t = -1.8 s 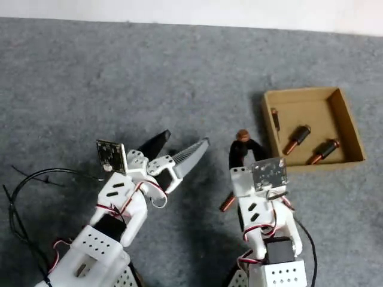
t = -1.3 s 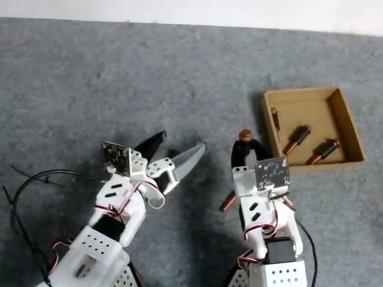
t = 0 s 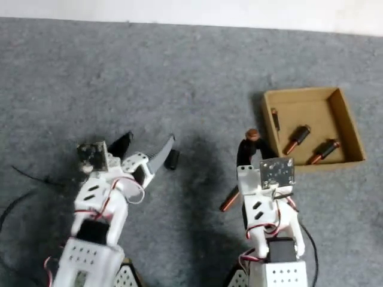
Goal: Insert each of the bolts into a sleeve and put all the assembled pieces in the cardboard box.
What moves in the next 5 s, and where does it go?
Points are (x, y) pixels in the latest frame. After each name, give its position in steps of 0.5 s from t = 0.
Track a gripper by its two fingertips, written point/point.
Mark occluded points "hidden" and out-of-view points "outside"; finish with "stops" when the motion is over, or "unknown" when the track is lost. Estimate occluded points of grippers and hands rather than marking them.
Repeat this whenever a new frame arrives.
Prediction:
copper bolt: (251, 142) (254, 142) (294, 141) (293, 130) (291, 123) (291, 128) (291, 134) (291, 137) stops
black sleeve: (251, 142) (254, 143) (294, 141) (294, 128) (293, 119) (293, 124) (293, 130) (293, 133) stops
left gripper: (130, 133)/(172, 135) (128, 142)/(171, 146) (128, 145)/(163, 148) (128, 145)/(155, 146) (128, 145)/(149, 144) (128, 145)/(149, 144) (128, 145)/(149, 144) (120, 142)/(141, 141) (101, 137)/(123, 134) (93, 137)/(114, 130) (92, 137)/(112, 130)
right gripper: (244, 141)/(258, 139) (247, 141)/(262, 141) (286, 138)/(301, 141) (286, 128)/(300, 131) (286, 121)/(300, 124) (285, 126)/(302, 130) (284, 131)/(305, 136) (257, 142)/(282, 146) (196, 159)/(225, 157) (164, 162)/(188, 157) (165, 159)/(185, 158)

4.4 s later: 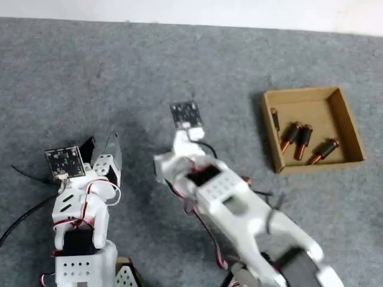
black sleeve: hidden hidden hidden hidden hidden hidden (211, 150) (215, 152) (220, 155) (221, 157) (221, 159)
right gripper: (163, 162)/(189, 157) (164, 160)/(185, 158) (167, 157)/(184, 158) (173, 153)/(189, 155) (181, 151)/(196, 152) (193, 150)/(207, 151) (204, 150)/(217, 150) (210, 152)/(223, 152) (215, 154)/(228, 155) (215, 156)/(228, 156) (215, 157)/(228, 158)

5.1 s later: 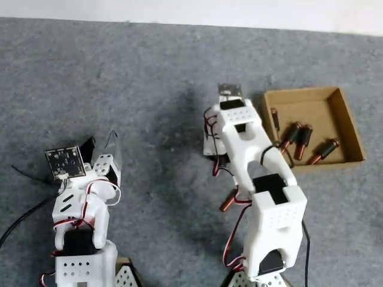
black sleeve: (221, 159) (221, 160) (221, 161) (221, 161) hidden (268, 157) (270, 160) (276, 168) (282, 172) (286, 173) (287, 173)
left gripper: (93, 137)/(114, 131) (93, 137)/(114, 131) (93, 137)/(114, 131) (93, 137)/(114, 131) (93, 137)/(114, 131) (108, 139)/(129, 135) (111, 140)/(132, 136) (154, 154)/(178, 158) (199, 169)/(223, 180) (225, 180)/(241, 193) (231, 186)/(244, 201)
right gripper: (215, 158)/(228, 158) (215, 158)/(228, 159) (215, 160)/(228, 160) (223, 159)/(236, 160) (239, 157)/(252, 158) (257, 155)/(271, 157) (262, 159)/(277, 161) (269, 166)/(284, 169) (275, 170)/(290, 174) (279, 171)/(293, 176) (280, 171)/(294, 176)

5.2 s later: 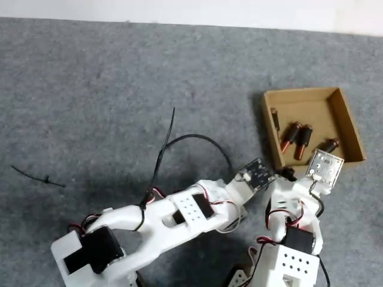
left gripper: (230, 188)/(244, 204) (230, 186)/(243, 199) (232, 185)/(243, 196) (234, 185)/(242, 192) (236, 188)/(244, 194) (206, 157)/(215, 164) (185, 148)/(195, 154) (166, 145)/(178, 150) (158, 143)/(173, 148) (158, 139)/(175, 148) (156, 135)/(172, 144)

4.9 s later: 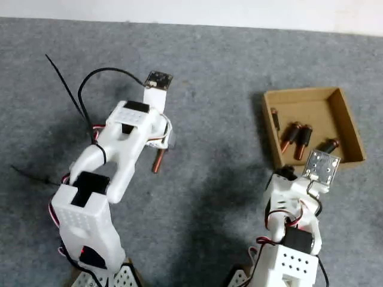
copper bolt: (161, 154) (161, 154) (161, 154) (161, 154) (162, 154) (163, 153) (158, 150) (146, 136) (135, 122) (124, 114) (163, 133)
black sleeve: (287, 172) (287, 172) (287, 172) (287, 172) (287, 172) (287, 172) (280, 169) (243, 157) (205, 145) (199, 151) (198, 152)
left gripper: (156, 135)/(172, 144) (156, 135)/(172, 144) (158, 135)/(174, 143) (161, 135)/(174, 141) (164, 135)/(176, 141) (169, 134)/(179, 140) (162, 130)/(173, 136) (146, 119)/(160, 121) (130, 108)/(146, 107) (117, 99)/(135, 99) (155, 118)/(172, 121)
right gripper: (280, 170)/(294, 175) (280, 170)/(294, 175) (280, 170)/(294, 175) (280, 170)/(294, 175) (280, 170)/(294, 175) (280, 170)/(294, 175) (273, 167)/(287, 172) (235, 156)/(249, 156) (197, 144)/(212, 141) (191, 150)/(205, 143) (190, 152)/(203, 145)

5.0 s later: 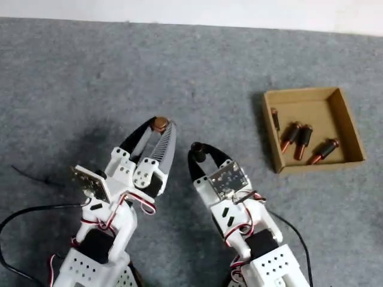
copper bolt: (163, 133) (169, 135) (174, 137) (179, 140) (181, 141) (181, 142) (181, 143) (184, 148) (190, 151) (225, 140) (260, 129)
black sleeve: (198, 152) (198, 152) (196, 155) (193, 158) (192, 159) (192, 159) (192, 158) (191, 155) (196, 155) (229, 143) (262, 131)
left gripper: (155, 118)/(172, 121) (156, 119)/(172, 121) (161, 121)/(177, 123) (166, 123)/(182, 126) (168, 124)/(184, 127) (168, 125)/(184, 128) (168, 126)/(184, 129) (172, 132)/(189, 134) (178, 136)/(194, 139) (162, 130)/(175, 132) (146, 124)/(155, 126)
right gripper: (190, 152)/(203, 145) (190, 152)/(203, 145) (188, 155)/(200, 147) (185, 159)/(197, 150) (184, 160)/(196, 151) (184, 160)/(196, 150) (184, 160)/(196, 150) (184, 157)/(197, 148) (189, 156)/(201, 147) (221, 143)/(235, 138) (254, 130)/(268, 128)

